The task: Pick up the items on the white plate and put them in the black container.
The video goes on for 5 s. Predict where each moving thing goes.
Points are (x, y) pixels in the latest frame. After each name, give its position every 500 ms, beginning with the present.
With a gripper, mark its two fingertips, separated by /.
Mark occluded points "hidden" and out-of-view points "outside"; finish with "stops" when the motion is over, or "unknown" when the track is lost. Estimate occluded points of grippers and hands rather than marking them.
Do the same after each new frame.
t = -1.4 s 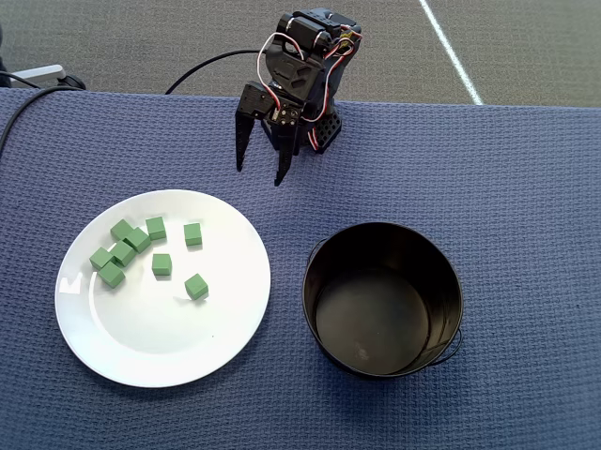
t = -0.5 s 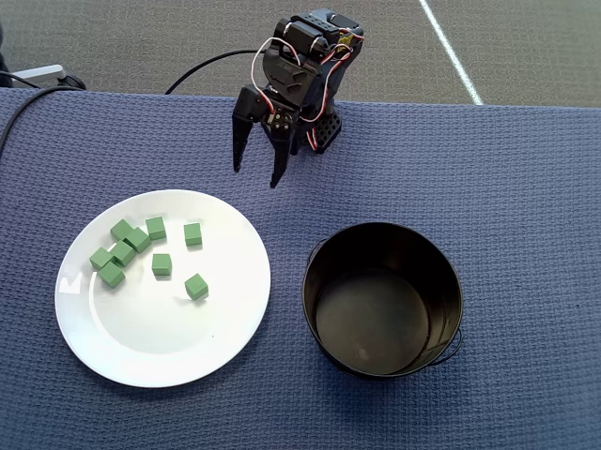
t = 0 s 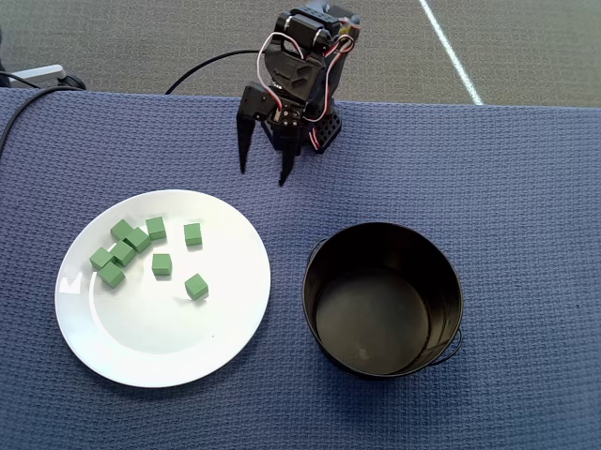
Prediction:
green cube: (193, 234) (193, 234) (193, 234) (192, 234) (191, 234) (195, 230) (198, 226) (211, 230) (259, 265) (307, 299) (326, 313)
black robot gripper: (242, 172)/(281, 185) (217, 197)/(239, 194) (191, 222)/(198, 203) (185, 240)/(185, 213) (190, 249)/(190, 223) (195, 244)/(194, 220) (199, 238)/(198, 217) (198, 233)/(198, 213) (177, 232)/(184, 207) (156, 230)/(171, 201) (164, 256)/(187, 228)

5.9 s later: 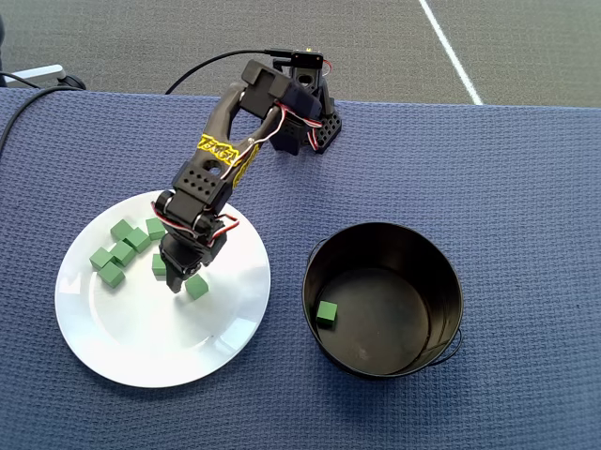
green cube: (196, 287) (202, 285) (208, 285) (307, 273) (360, 291) (362, 323) stops
black robot gripper: (176, 292)/(206, 264) (193, 294)/(208, 278) (200, 295)/(214, 278) (313, 281)/(303, 265) (386, 279)/(354, 262) (308, 265)/(292, 244) (163, 247)/(190, 224) (154, 272)/(184, 243) (146, 276)/(174, 246) (146, 278)/(169, 250) (157, 275)/(174, 252)

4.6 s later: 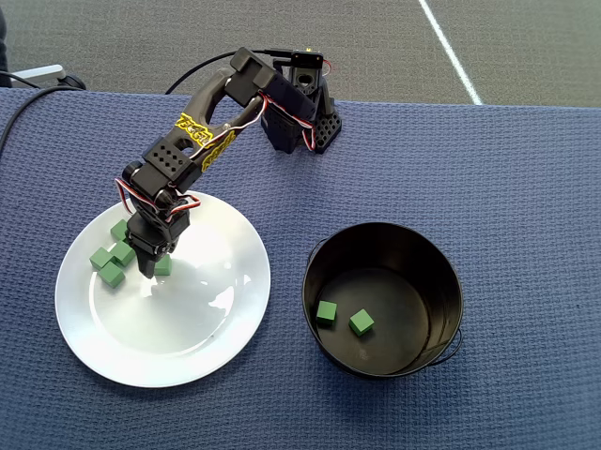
green cube: (161, 264) (164, 260) (164, 257) (164, 256) (165, 256) (225, 255) (322, 254) (351, 282) (348, 291) (341, 296) (341, 296)
black robot gripper: (149, 278)/(170, 251) (159, 274)/(175, 253) (149, 267)/(171, 243) (139, 258)/(166, 236) (150, 259)/(171, 243) (216, 257)/(226, 243) (319, 251)/(315, 240) (367, 275)/(339, 254) (280, 242)/(251, 214) (188, 212)/(162, 178) (159, 227)/(141, 194)

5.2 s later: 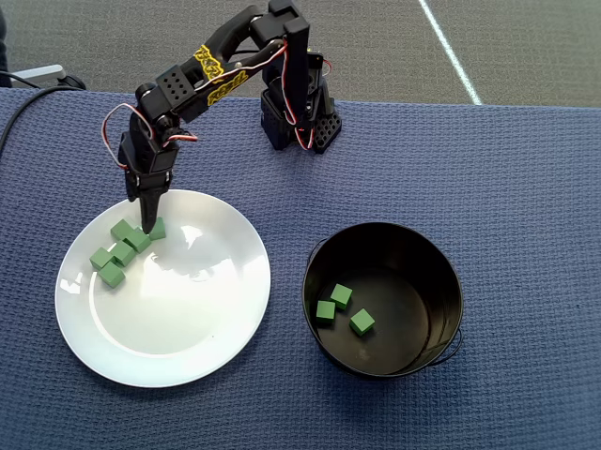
green cube: (156, 228) (156, 228) (155, 226) (183, 227) (310, 249) (363, 277) (393, 284) (398, 282) stops
black robot gripper: (147, 233)/(132, 201) (161, 239)/(146, 209) (164, 237)/(151, 212) (191, 234)/(180, 216) (322, 252)/(305, 236) (371, 277)/(347, 257) (280, 247)/(265, 219) (123, 218)/(146, 186) (123, 234)/(149, 205) (124, 245)/(147, 216) (125, 246)/(145, 220)

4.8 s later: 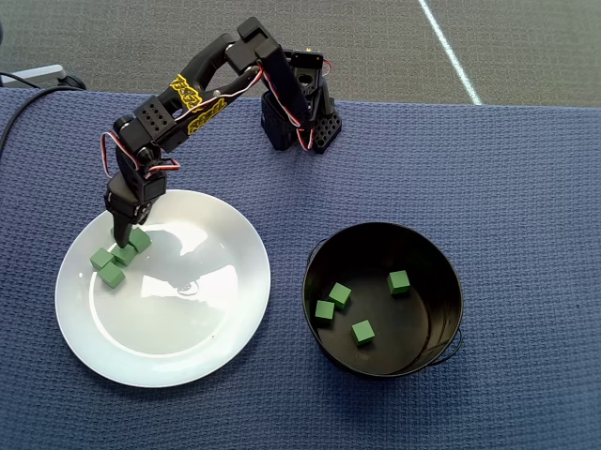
green cube: (138, 240) (142, 239) (158, 226) (158, 226) (159, 227) (163, 218) (323, 218) (352, 271) (359, 289) stops
black robot gripper: (121, 247)/(143, 220) (130, 245)/(148, 220) (173, 255)/(187, 228) (161, 251)/(175, 222) (156, 244)/(168, 217) (157, 228)/(169, 210) (329, 217)/(317, 204) (351, 247)/(324, 228) (231, 201)/(241, 189) (120, 155)/(169, 151) (106, 171)/(155, 165)

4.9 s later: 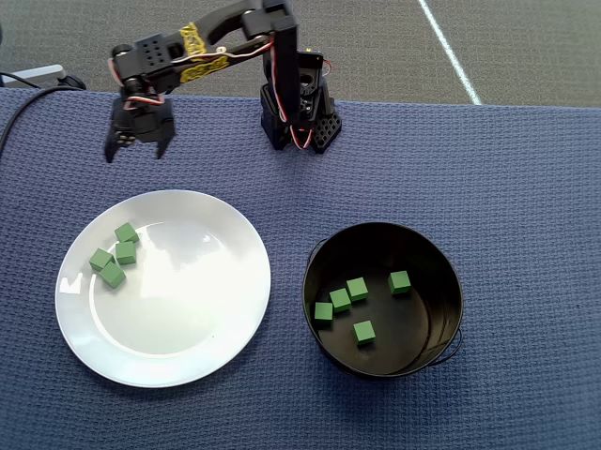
green cube: (127, 234) (127, 234) (127, 234) (132, 233) (159, 235) (276, 263) (369, 321) (372, 347) stops
black robot gripper: (108, 162)/(158, 158) (96, 205)/(144, 193) (105, 237)/(149, 218) (116, 238)/(148, 223) (149, 244)/(166, 230) (278, 274)/(274, 253) (310, 290)/(291, 265) (165, 250)/(150, 219) (109, 243)/(90, 205) (111, 254)/(91, 216) (119, 259)/(102, 227)

